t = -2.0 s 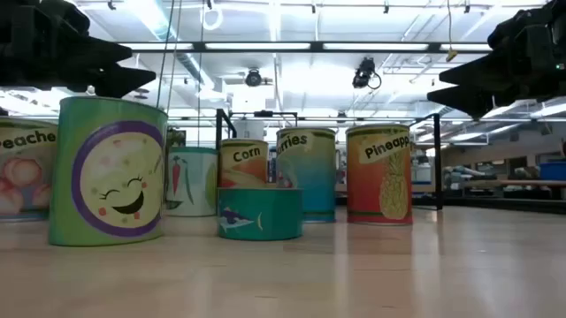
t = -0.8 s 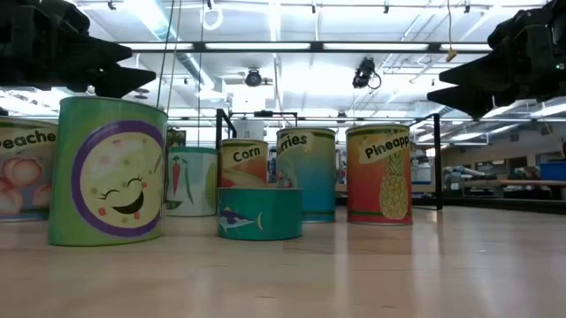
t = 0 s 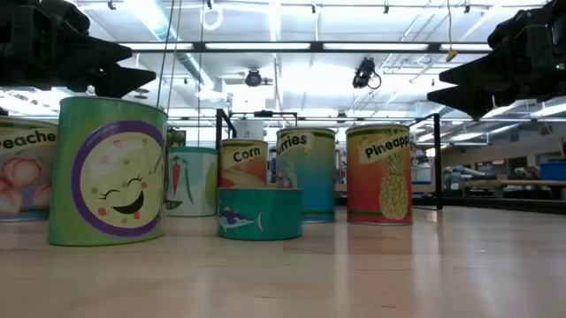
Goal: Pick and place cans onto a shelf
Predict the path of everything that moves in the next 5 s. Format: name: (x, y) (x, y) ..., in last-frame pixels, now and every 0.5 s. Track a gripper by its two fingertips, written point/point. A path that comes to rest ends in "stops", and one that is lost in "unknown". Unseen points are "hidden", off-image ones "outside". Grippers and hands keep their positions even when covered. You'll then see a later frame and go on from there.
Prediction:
red pineapple can: (378, 175) (378, 175) (378, 175) (378, 175) (378, 175) (378, 175) (375, 174) (371, 173) (371, 170) (371, 166) (371, 163)
robot's left gripper: (155, 77)/(132, 55) (154, 58)/(130, 13) (155, 59)/(139, 15) (151, 79)/(152, 41) stops
robot's right gripper: (436, 80)/(426, 98) (443, 12)/(433, 43) (422, 44)/(415, 80) (416, 45)/(404, 76) (413, 127)/(399, 137) (421, 156)/(393, 160) (390, 171)/(366, 170) (376, 172)/(362, 170) (375, 135)/(371, 133) (360, 151)/(362, 148) (370, 166)/(374, 163)

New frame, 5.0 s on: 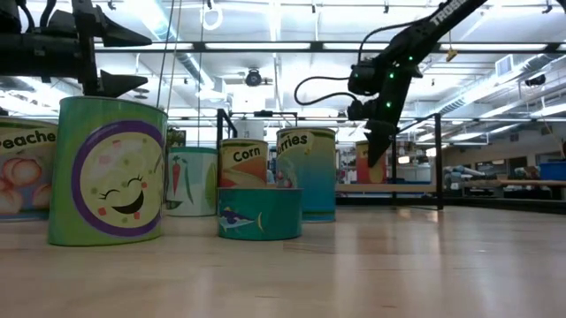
blue cherries can: (306, 175) (306, 175) (306, 175) (306, 175) (306, 175) (306, 175) (306, 175) (306, 175) (317, 165) (343, 139) (367, 143)
robot's right gripper: (370, 166)/(374, 163) (353, 145)/(359, 140) (359, 147)/(364, 137) (353, 142)/(358, 131) (298, 113)/(305, 120) (346, 134)/(340, 133) (341, 159)/(341, 165) (296, 143)/(309, 155) (274, 174)/(288, 178) (319, 136)/(316, 140) (356, 131)/(350, 129)

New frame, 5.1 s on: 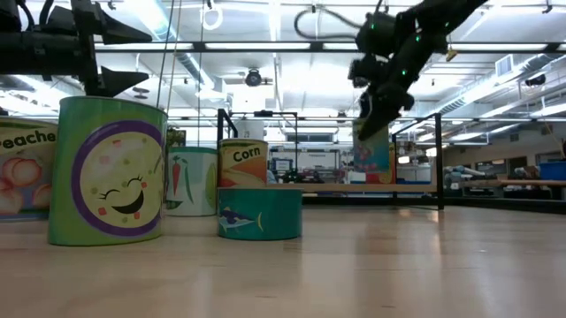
blue cherries can: (371, 145) (385, 158) (388, 158) (391, 159) stops
orange corn can: (243, 178) (243, 178) (243, 178) (243, 178) (243, 178) (243, 178) (248, 174) (271, 154) (294, 135) (336, 150) (341, 153)
robot's left gripper: (148, 75)/(152, 39) (148, 75)/(152, 39) (148, 75)/(152, 39) (148, 75)/(152, 39) (149, 82)/(154, 51) (150, 89)/(156, 59) stops
robot's right gripper: (359, 140)/(353, 137) (374, 150)/(368, 145) (392, 148)/(382, 136) (403, 146)/(391, 129) (349, 128)/(343, 124) (294, 162)/(288, 160) (252, 170)/(248, 172) (237, 158)/(235, 160) (290, 116)/(285, 121) (331, 139)/(330, 138) (344, 151)/(346, 147)

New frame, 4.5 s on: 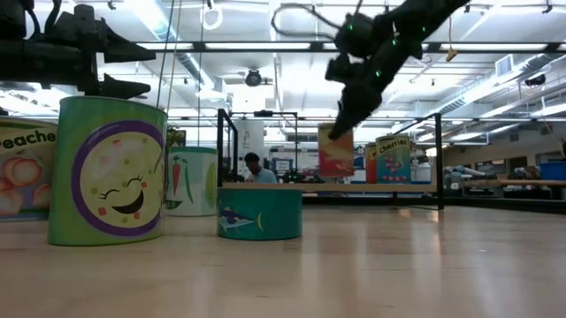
orange corn can: (336, 150) (341, 153) (347, 156) (352, 159) (352, 159) (358, 159) stops
white vegetable can with carrot picture: (190, 182) (190, 182) (190, 182) (190, 182) (190, 182) (190, 182) (190, 182) (190, 182) (190, 182) (206, 164) (247, 118)
robot's left gripper: (150, 87)/(155, 57) (150, 87)/(155, 57) (150, 87)/(155, 57) (150, 87)/(155, 57) (150, 82)/(155, 53) (150, 82)/(155, 53) (150, 83)/(155, 54) (152, 81)/(155, 51) (157, 99)/(160, 70) (157, 100)/(162, 73) (157, 101)/(162, 74)
robot's right gripper: (331, 139)/(330, 138) (344, 151)/(346, 147) (338, 134)/(341, 129) (327, 127)/(334, 121) (318, 141)/(322, 132) (331, 148)/(335, 135) (290, 117)/(290, 114) (237, 147)/(238, 148) (197, 173)/(201, 173) (179, 171)/(185, 170) (241, 107)/(241, 113)

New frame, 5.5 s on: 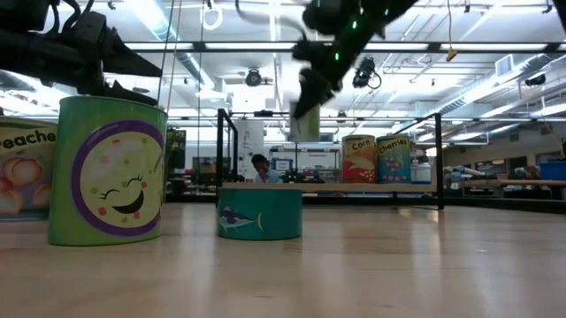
white vegetable can with carrot picture: (304, 122) (312, 140) (310, 143) (308, 147) (309, 154) (312, 164) (319, 165) (330, 165) (341, 166) stops
robot's right gripper: (294, 117)/(303, 115) (301, 138)/(311, 135) (311, 145)/(319, 144) (304, 142)/(310, 141) (300, 155)/(305, 154) (299, 148)/(305, 143) (297, 158)/(305, 145) (313, 152)/(324, 137) (329, 153)/(339, 138) (332, 139)/(343, 125) (275, 88)/(284, 90)

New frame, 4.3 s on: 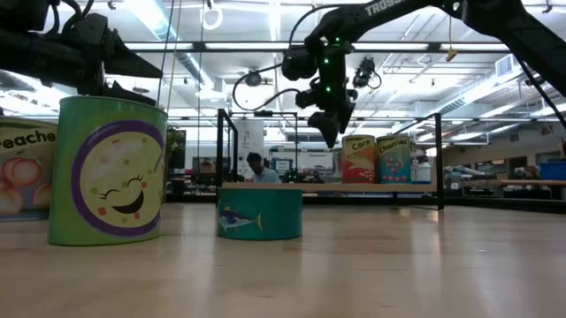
peaches can: (21, 169) (21, 169) (21, 169) (21, 169) (21, 169) (21, 169) (21, 169) (21, 169) (23, 169) (27, 169) (36, 144)
robot's left gripper: (156, 102)/(163, 75) (158, 100)/(160, 71) (161, 74)/(133, 36) (161, 78)/(137, 33) (150, 76)/(111, 26) (135, 96)/(89, 60) (94, 95)/(61, 71) (20, 113)/outside (32, 145)/outside (64, 152)/(25, 155) (56, 156)/(20, 159)
robot's right gripper: (331, 148)/(342, 133) (305, 122)/(316, 115) (246, 59)/(252, 71) (212, 69)/(223, 79) (188, 84)/(201, 99) (225, 135)/(233, 137) (234, 129)/(244, 129) (233, 125)/(242, 127) (245, 120)/(250, 118) (242, 95)/(250, 101) (289, 61)/(287, 68)

